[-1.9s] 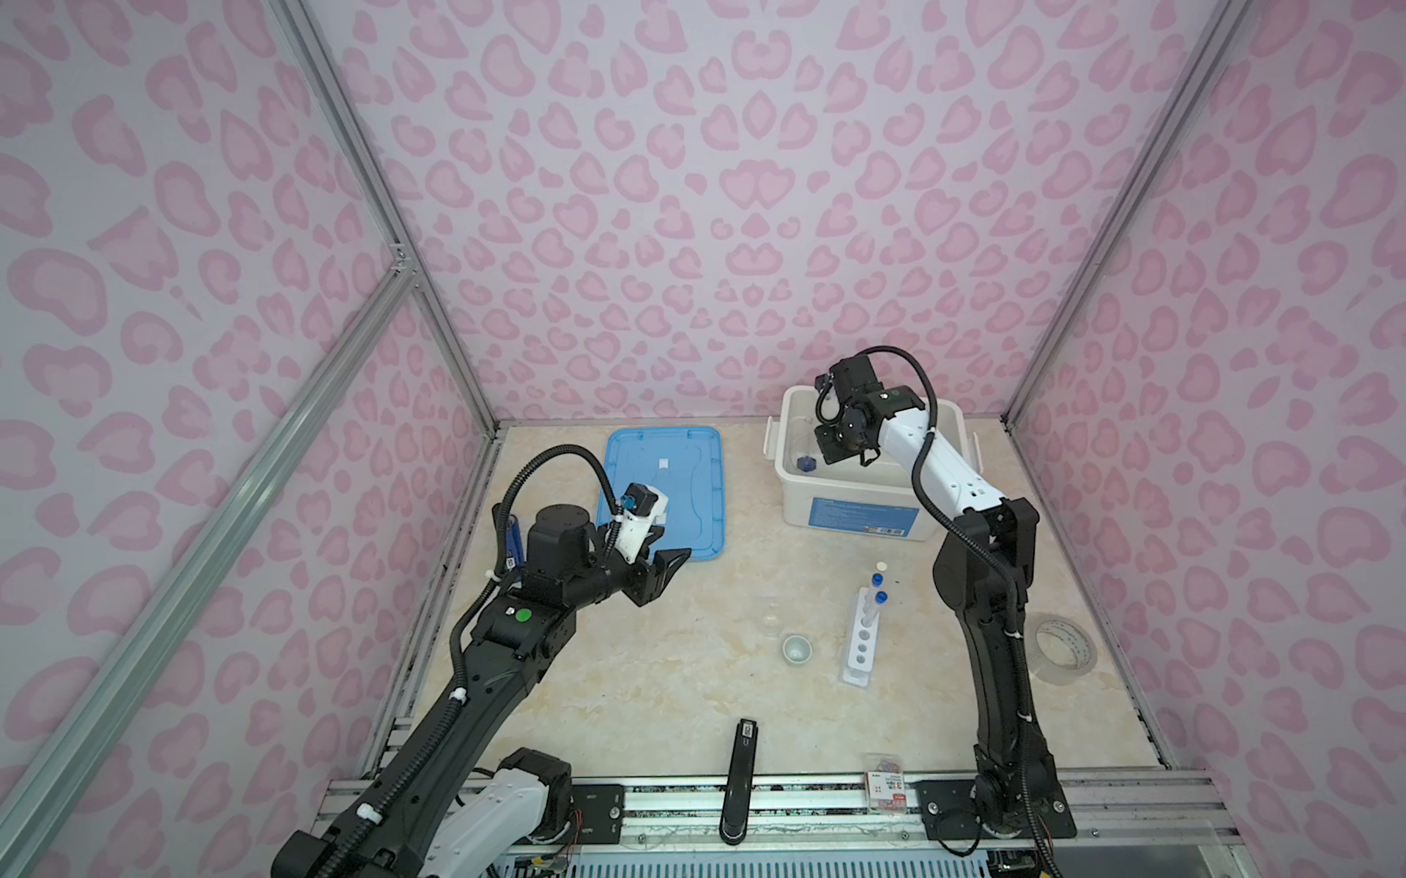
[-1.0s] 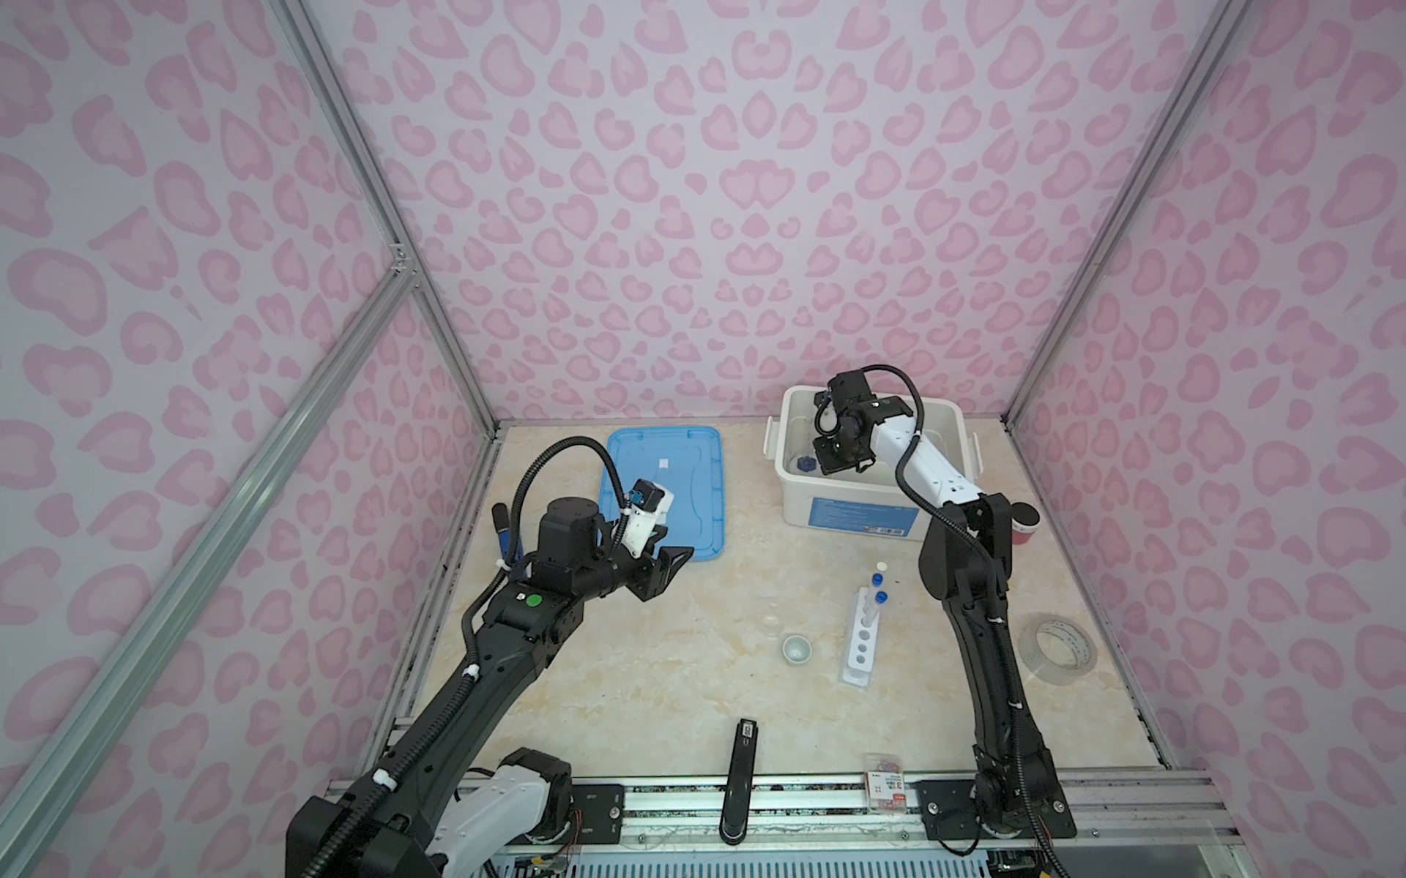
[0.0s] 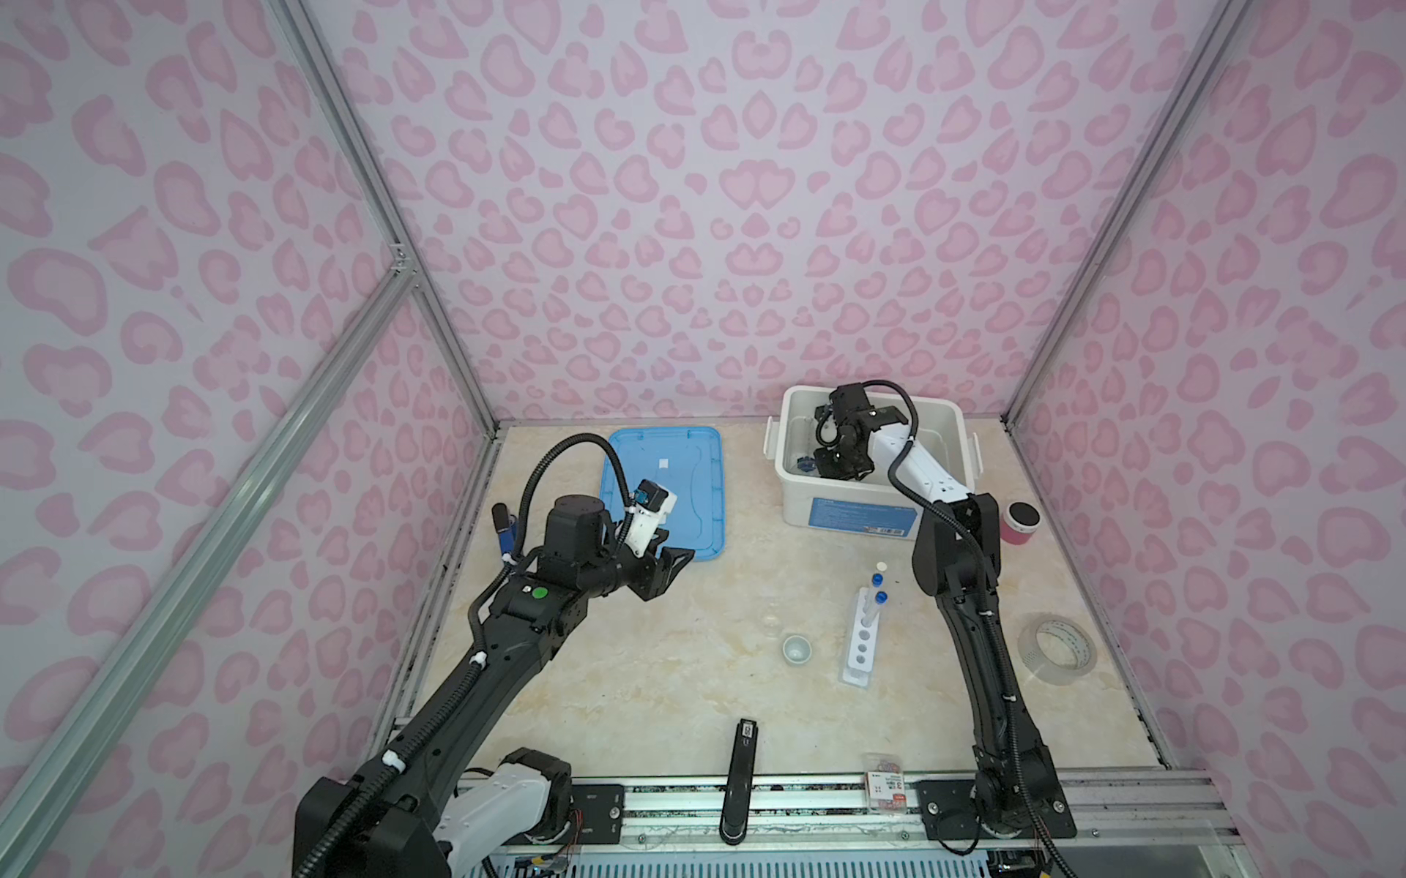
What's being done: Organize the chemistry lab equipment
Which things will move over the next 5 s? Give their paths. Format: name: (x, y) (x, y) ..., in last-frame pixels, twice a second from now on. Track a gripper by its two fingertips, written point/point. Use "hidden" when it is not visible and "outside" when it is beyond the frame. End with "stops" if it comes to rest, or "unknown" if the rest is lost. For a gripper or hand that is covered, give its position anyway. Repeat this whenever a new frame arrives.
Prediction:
robot's right gripper: (829, 474)/(829, 474) (828, 476)/(828, 476) (826, 475)/(831, 474) (830, 457)/(837, 456) (841, 438)/(851, 435) (834, 471)/(848, 463) (796, 576)/(813, 561) (776, 596)/(792, 582) (781, 611)/(796, 599) (779, 612)/(791, 603) (776, 611)/(783, 605)

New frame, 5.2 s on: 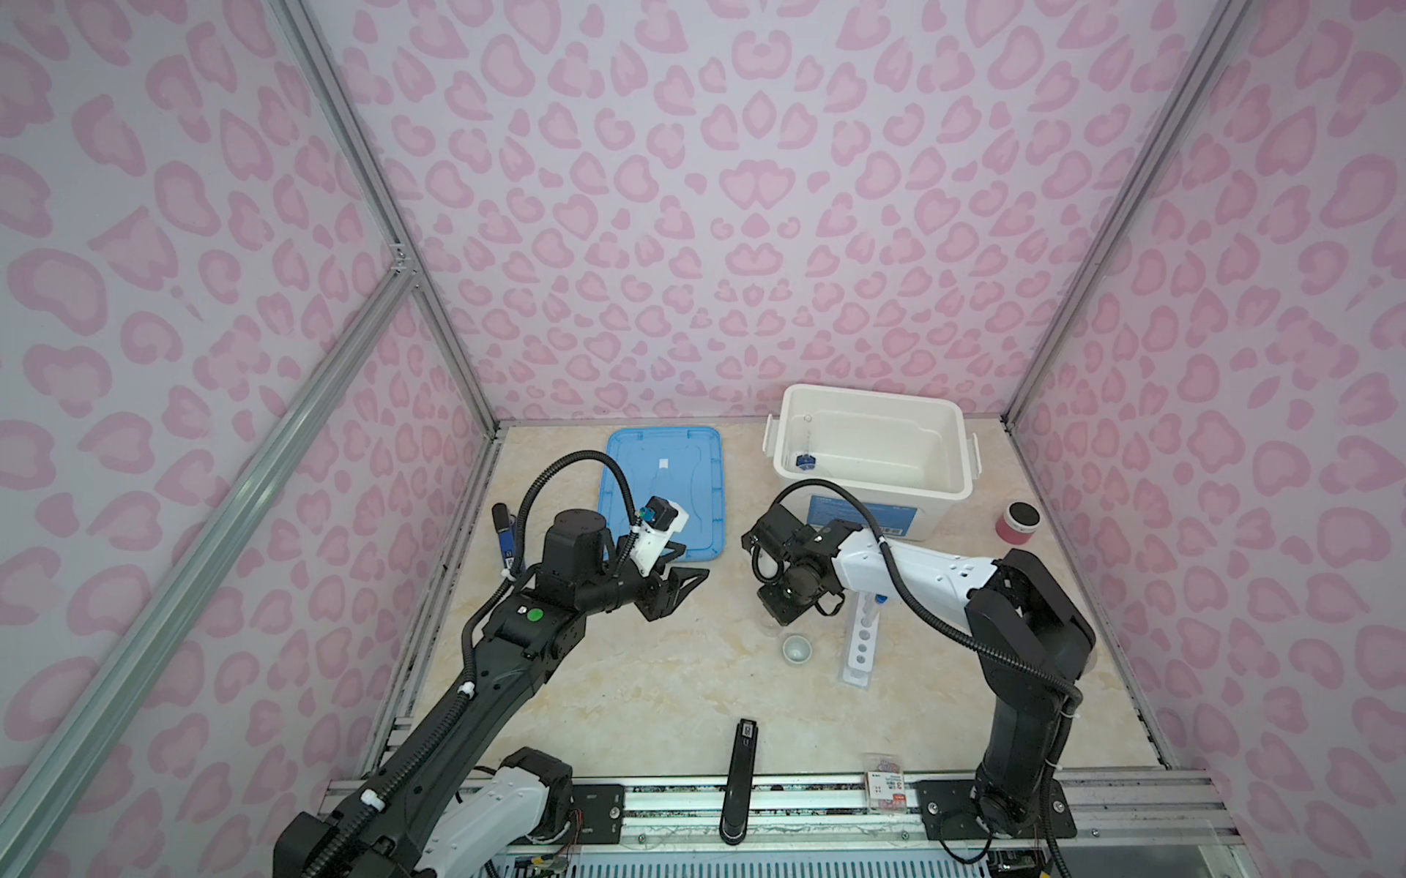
small white lab piece: (771, 621) (771, 621) (769, 615) (767, 600) (784, 560) (816, 513) (847, 470) (863, 447) (859, 446) (848, 452) (842, 458)
robot's right gripper: (776, 610)/(781, 605) (778, 608)/(780, 606) (777, 602)/(779, 600) (778, 589)/(780, 588) (794, 538)/(796, 537) (828, 497)/(830, 495) (860, 450)/(863, 449) (877, 434)/(879, 433) (872, 438)/(875, 438) (859, 447)/(861, 447) (852, 451)/(854, 451)

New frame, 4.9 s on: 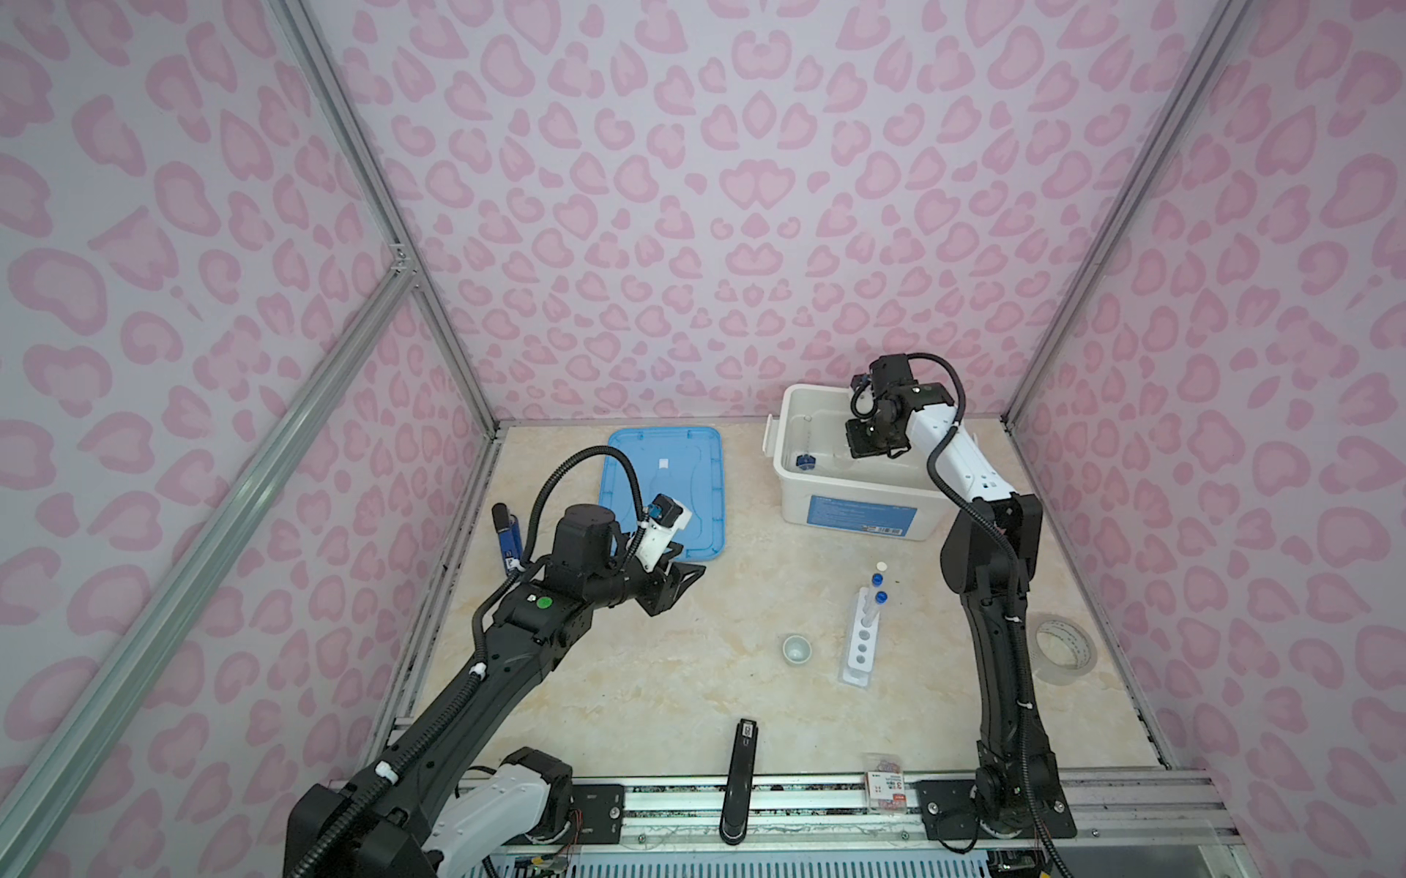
robot's right gripper: (855, 448)/(856, 448) (847, 456)/(849, 456) (845, 462)/(847, 462) (841, 461)/(849, 459) (846, 433)/(858, 430) (848, 431)/(862, 426) (826, 531)/(843, 520) (812, 609)/(829, 595) (795, 642)/(812, 628) stops

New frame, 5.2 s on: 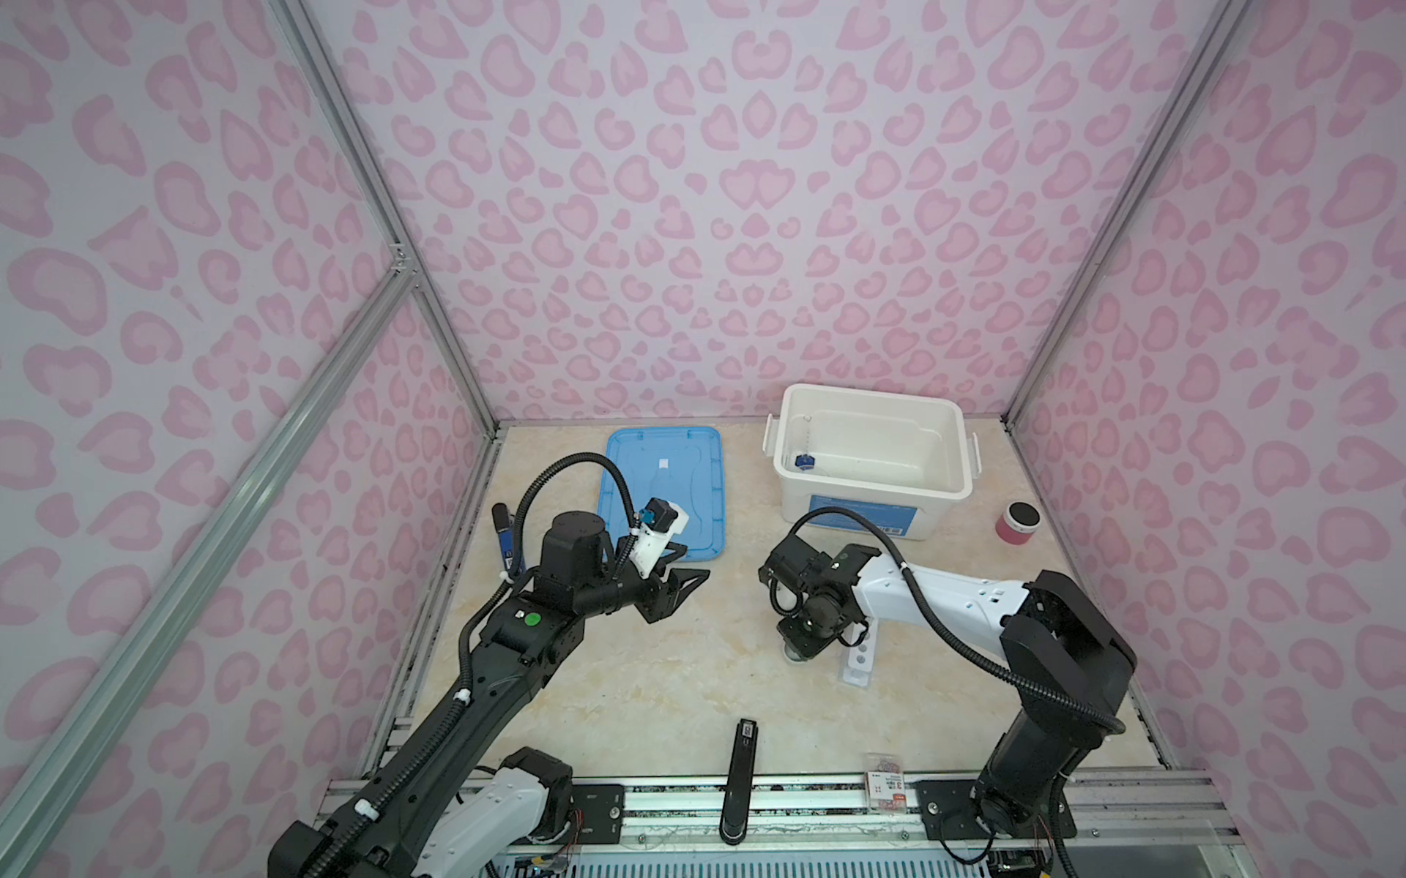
small clear glass dish: (795, 648) (795, 648) (795, 648) (794, 645) (792, 622) (805, 562) (841, 493) (881, 457) (896, 459) hidden hidden
robot's right gripper: (796, 648)/(806, 639) (799, 648)/(805, 643) (801, 648)/(805, 645) (800, 646)/(803, 644) (797, 629)/(799, 627) (805, 561)/(807, 560) (848, 497)/(850, 496) (889, 453)/(892, 452) (900, 460)/(903, 459) (907, 473)/(909, 473) (907, 478)/(909, 478)

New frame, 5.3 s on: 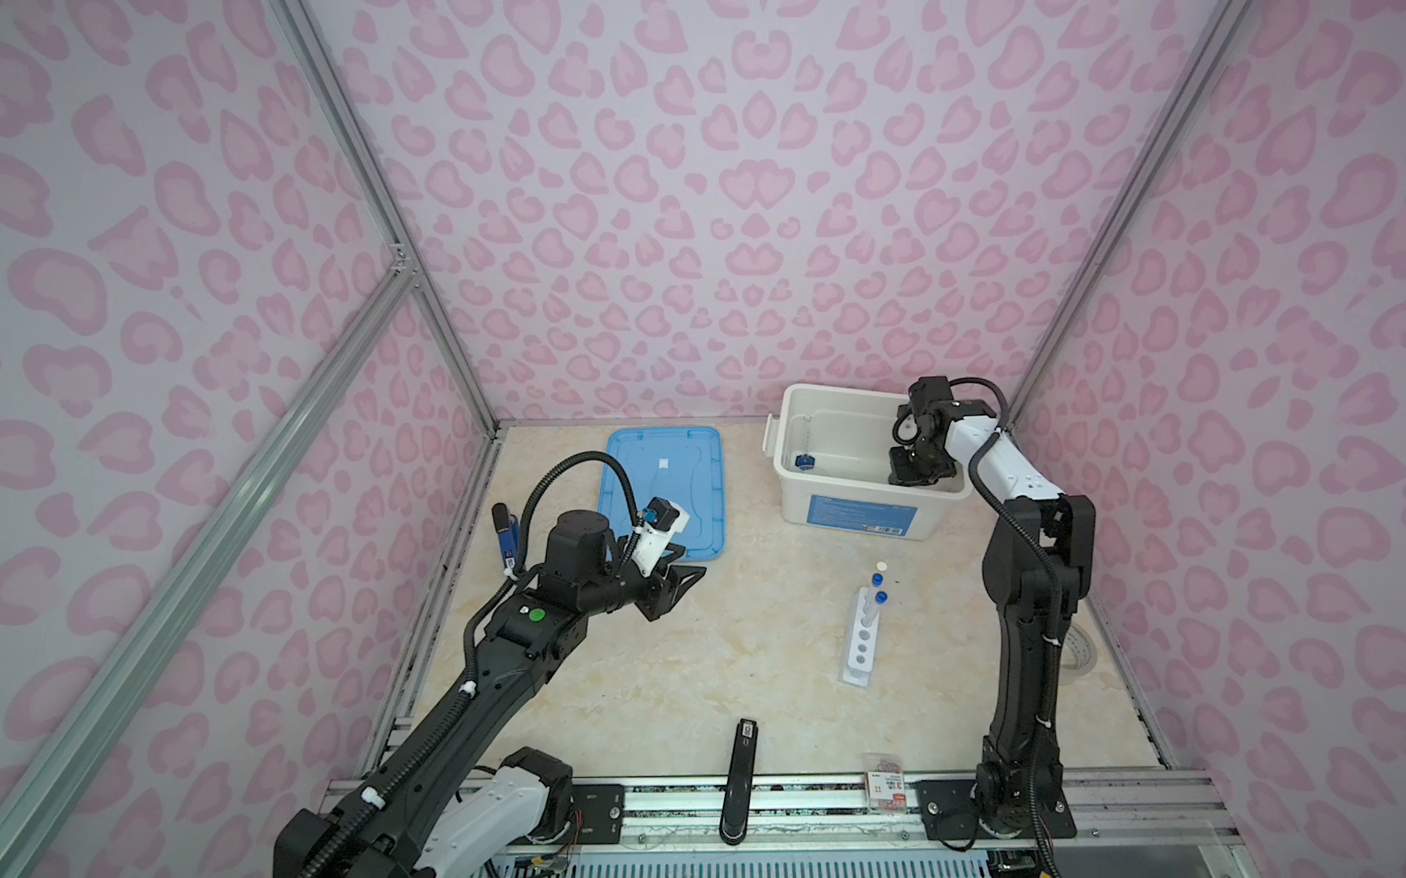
robot's left gripper: (685, 551)/(704, 570) (685, 553)/(704, 572) (686, 554)/(705, 573) (686, 555)/(705, 574) (685, 554)/(706, 575) (683, 551)/(705, 574) (680, 540)/(704, 562) (623, 511)/(652, 514) (585, 533)/(611, 527) (573, 541)/(596, 535) (574, 539)/(596, 534)
robot's right gripper: (908, 482)/(910, 481) (907, 486)/(910, 486) (903, 492)/(906, 492) (901, 494)/(904, 494) (898, 494)/(905, 493) (903, 468)/(918, 466) (905, 437)/(924, 435) (879, 455)/(899, 450) (828, 487)/(844, 480) (807, 499)/(822, 492) (799, 508)/(814, 501)

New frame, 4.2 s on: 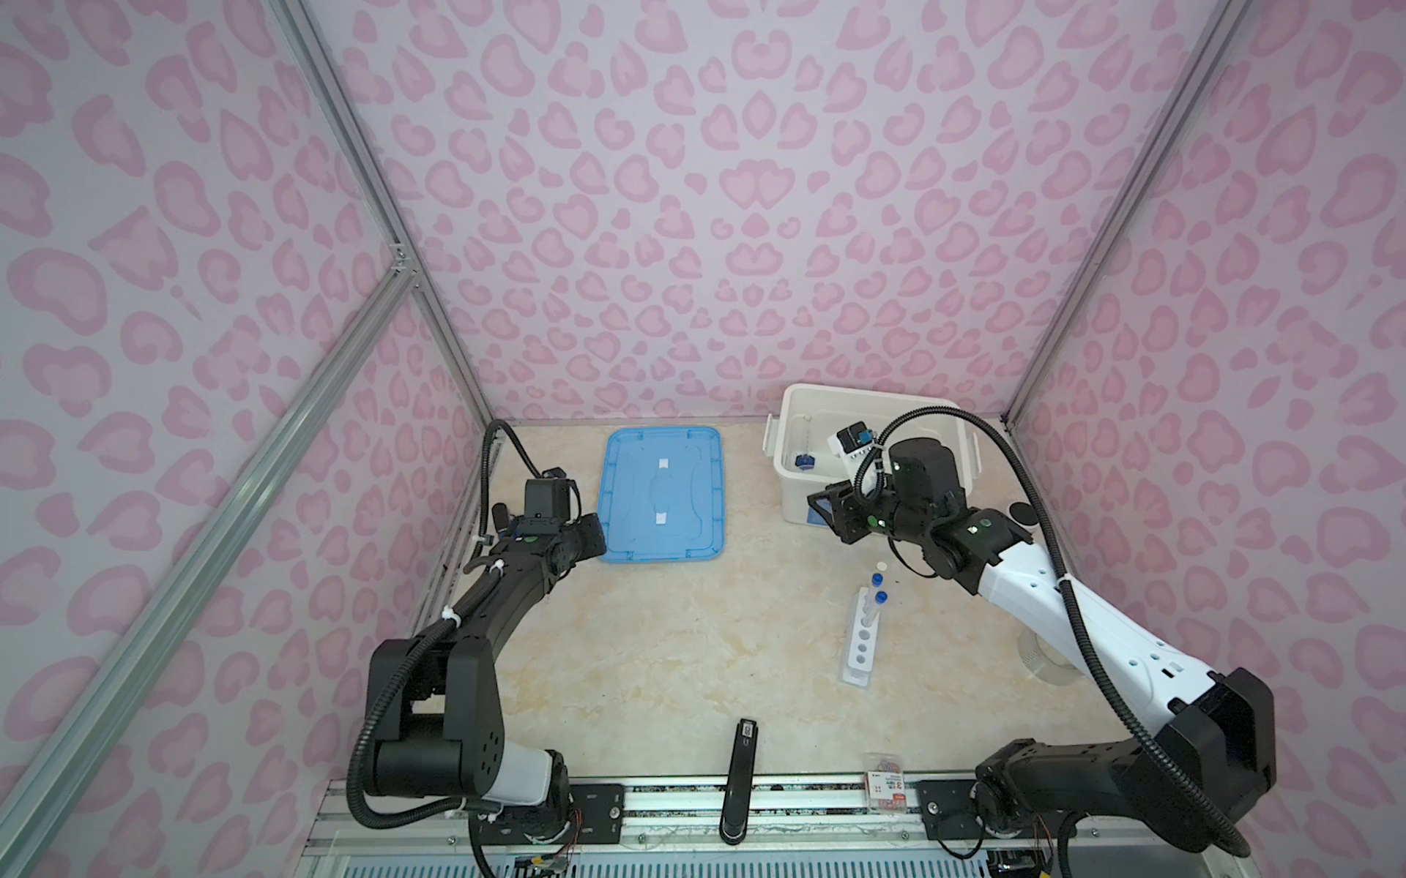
robot's left gripper: (576, 538)/(600, 531) (573, 541)/(596, 536) (578, 535)/(598, 531) (581, 534)/(600, 533) (584, 540)/(602, 539) (590, 535)/(602, 534) (594, 534)/(601, 533) (596, 533)/(599, 533) (595, 534)/(597, 534) (588, 522)/(590, 522) (573, 490)/(575, 490)
robot's right gripper: (811, 498)/(826, 491) (804, 502)/(819, 495) (798, 510)/(812, 503) (795, 513)/(809, 506) (792, 513)/(807, 507) (796, 514)/(811, 507) (799, 517)/(813, 511) (801, 519)/(815, 513) (800, 521)/(814, 515) (789, 522)/(804, 516) (761, 536)/(777, 531)

